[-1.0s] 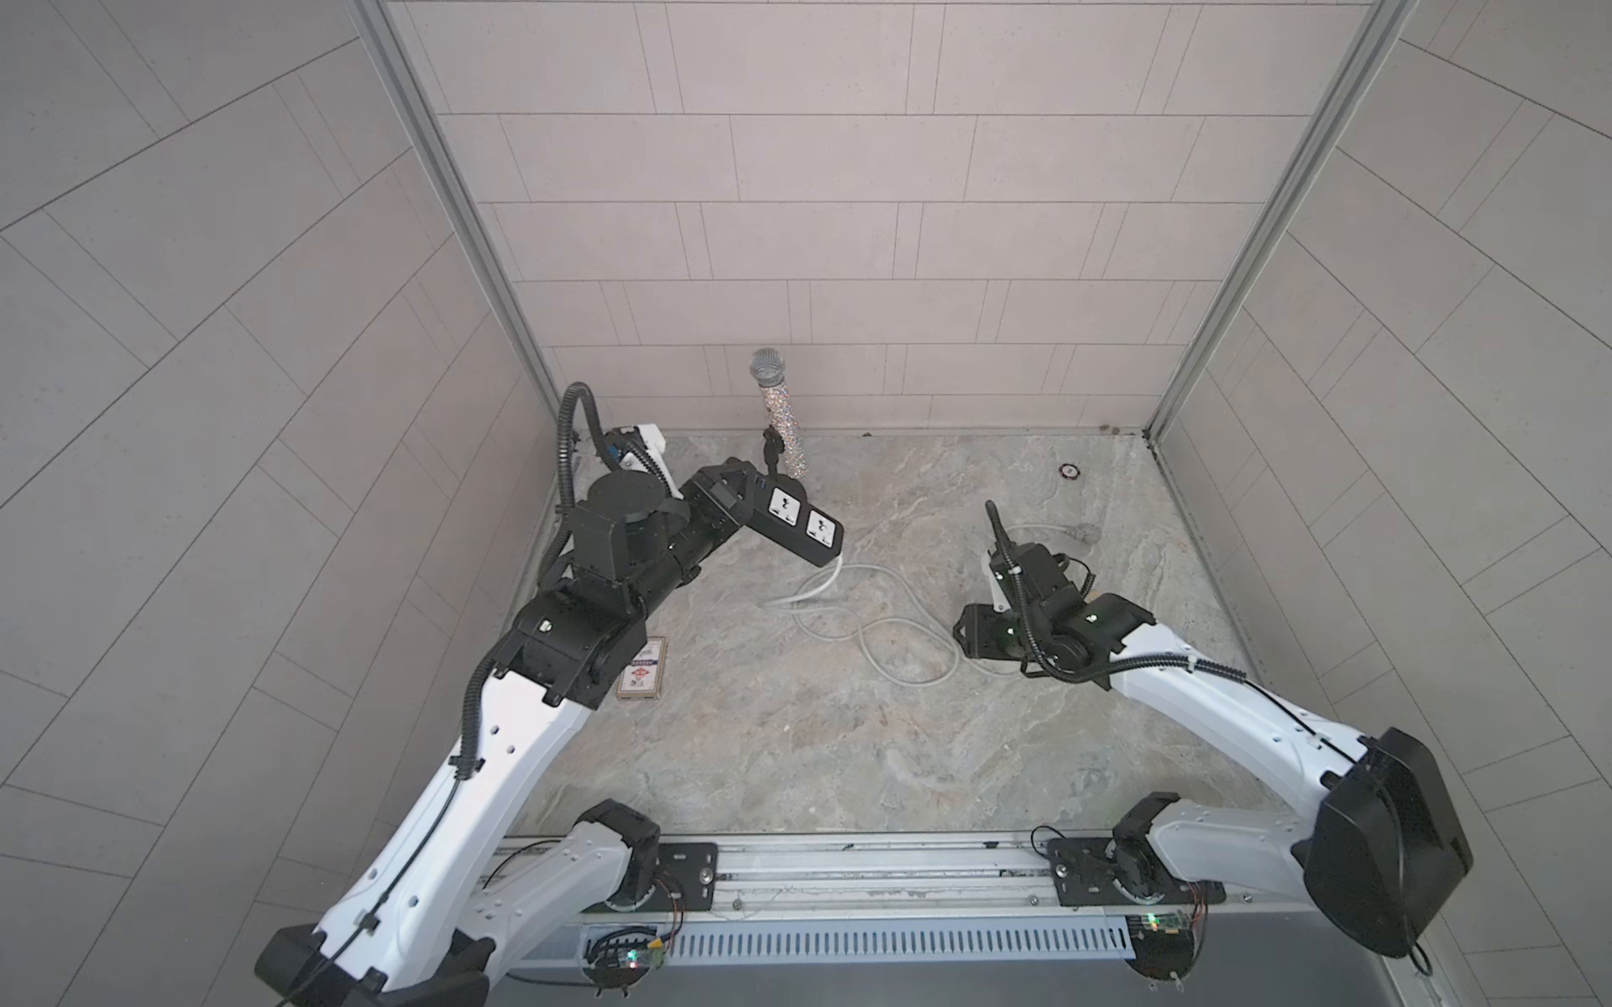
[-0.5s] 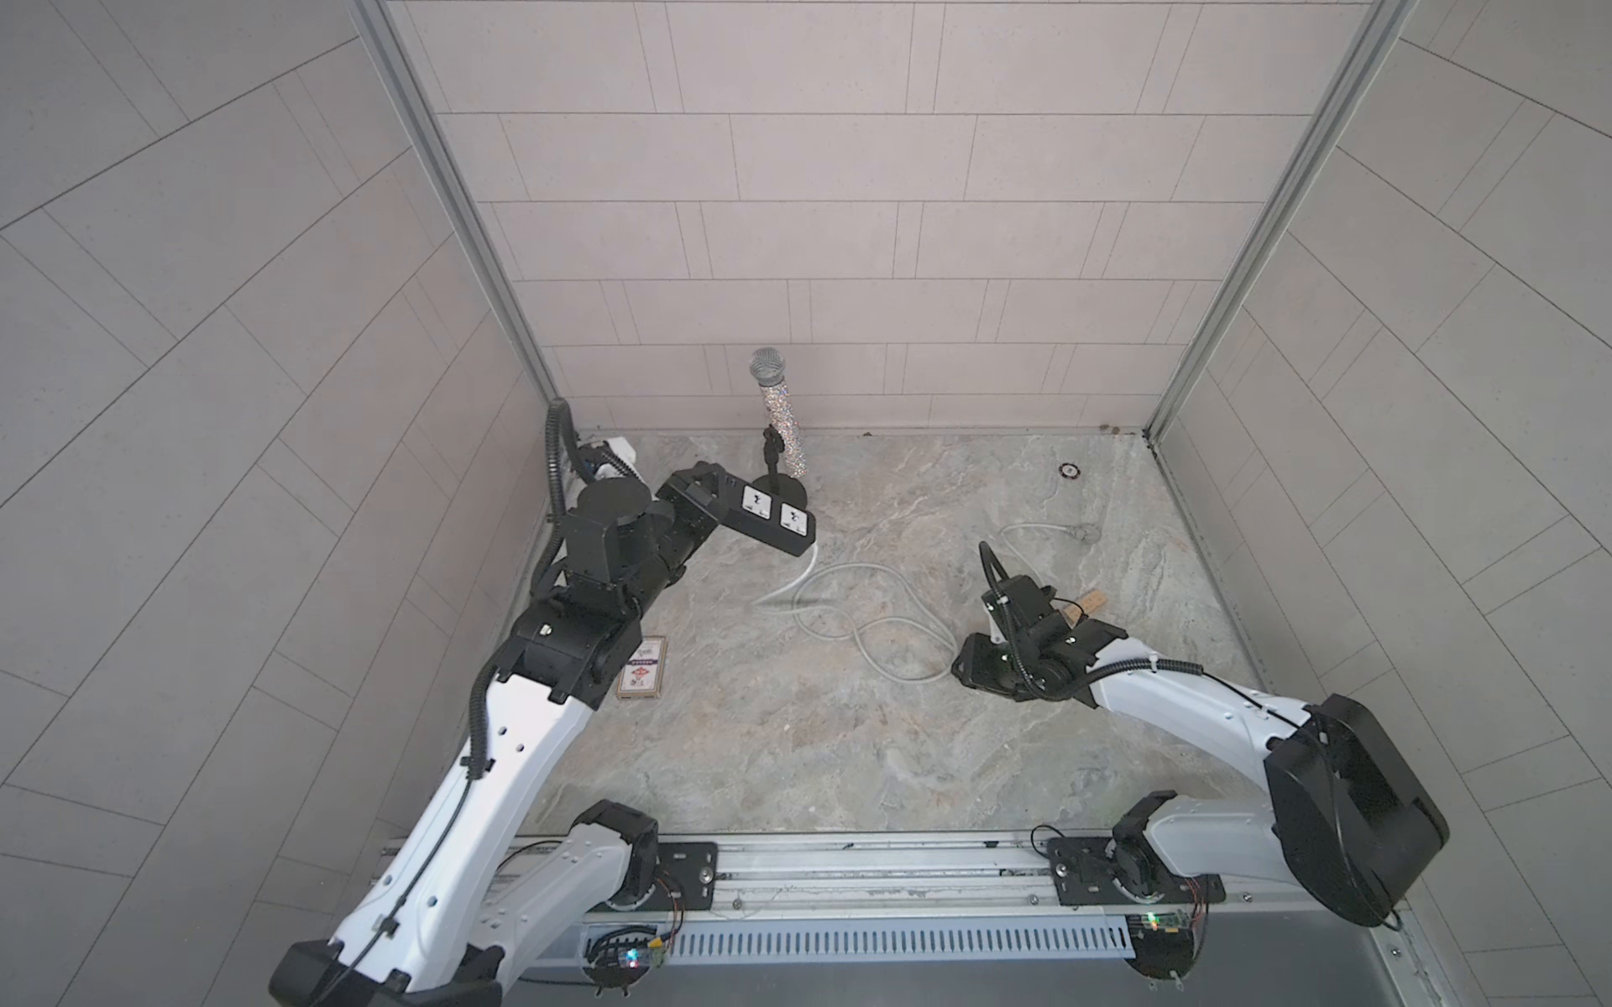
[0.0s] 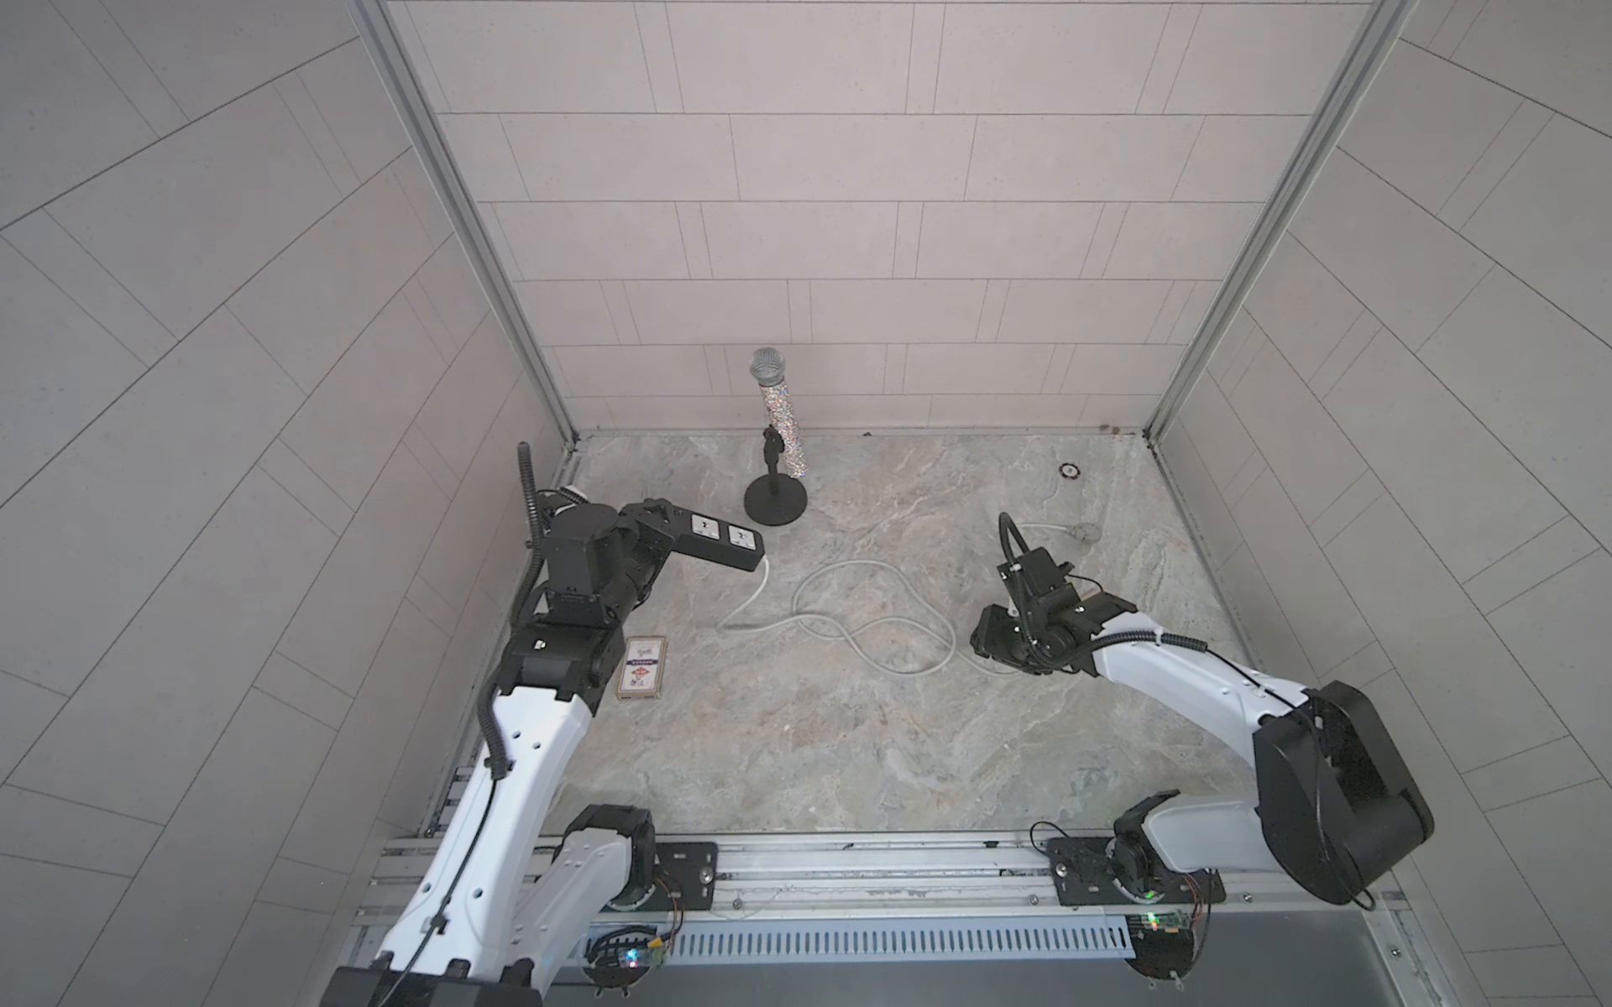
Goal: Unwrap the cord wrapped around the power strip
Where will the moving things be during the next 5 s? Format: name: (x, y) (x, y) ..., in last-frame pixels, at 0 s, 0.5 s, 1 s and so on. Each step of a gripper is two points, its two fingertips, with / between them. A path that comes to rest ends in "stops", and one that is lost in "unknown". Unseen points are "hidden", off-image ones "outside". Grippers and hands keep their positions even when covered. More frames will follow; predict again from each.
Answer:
black power strip: (710, 536) (700, 577) (710, 561) (707, 566) (703, 571) (766, 616) (771, 633) (771, 645) (771, 647) (763, 649) (748, 710)
white power cord: (892, 614) (892, 617) (892, 617) (892, 607) (892, 597) (922, 597) stops
left gripper: (685, 511)/(675, 544) (678, 551)/(665, 584) (690, 536)/(675, 569) (686, 539)/(670, 571) (683, 541)/(665, 574) (741, 581)/(721, 614) (748, 601)/(728, 633) (746, 610)/(726, 645) (746, 614)/(725, 647) (697, 610)/(699, 641) (601, 622)/(632, 655)
right gripper: (977, 655)/(975, 637) (1030, 665)/(1015, 650) (1035, 642)/(1017, 629) (1018, 619)/(1008, 598) (1001, 596)/(998, 566) (845, 655)/(833, 639) (782, 669)/(802, 637) (785, 676)/(805, 643) (786, 679)/(806, 644) (778, 680)/(798, 646) (763, 734)/(774, 699)

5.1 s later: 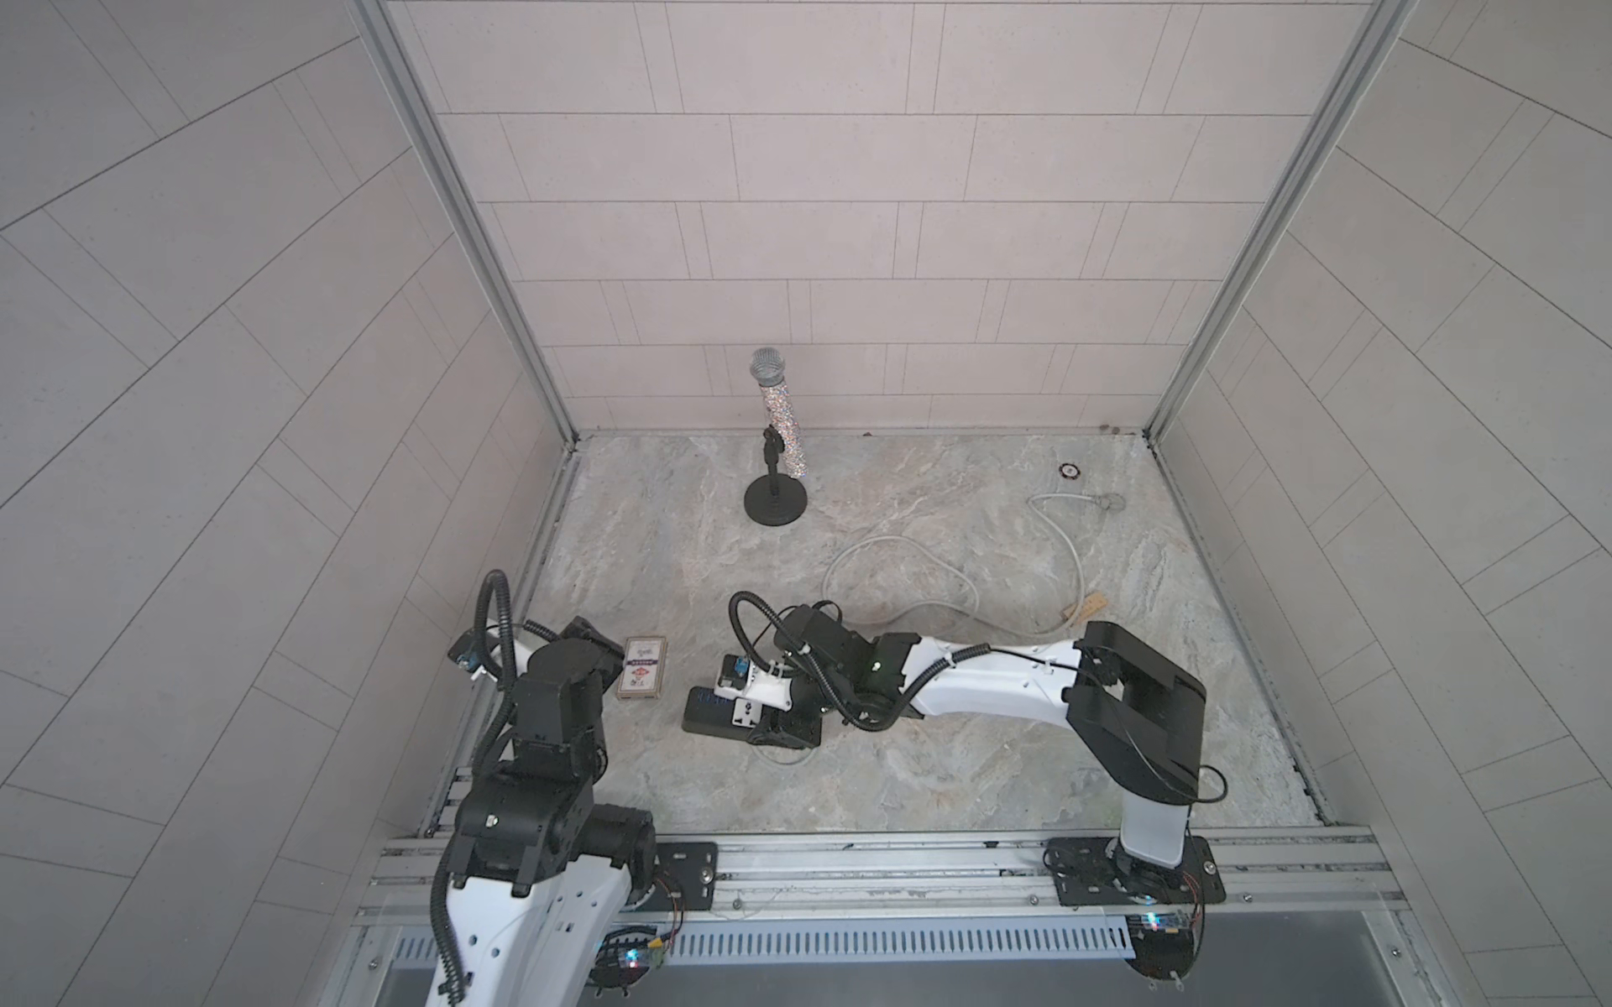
black power strip: (746, 720) (753, 599) (793, 593) (800, 567) (790, 554) (770, 572) (751, 600) stops
left gripper: (587, 624)/(622, 657) (587, 627)/(622, 660) (650, 631)/(672, 660) (732, 625)/(740, 647) (774, 626)/(767, 656) (804, 660)/(792, 691) (777, 676)/(775, 706) (691, 671)/(713, 674) (676, 604)/(699, 613) (656, 569)/(679, 576) (666, 567)/(694, 569)
right gripper: (761, 743)/(771, 707) (748, 622)/(776, 602) (786, 611)/(814, 593) (791, 589)/(822, 573) (782, 580)/(816, 563) (762, 597)/(794, 576) (746, 622)/(774, 599) (753, 620)/(777, 595) (848, 604)/(839, 567) (1052, 614)/(1053, 581) (1047, 609)/(1053, 576)

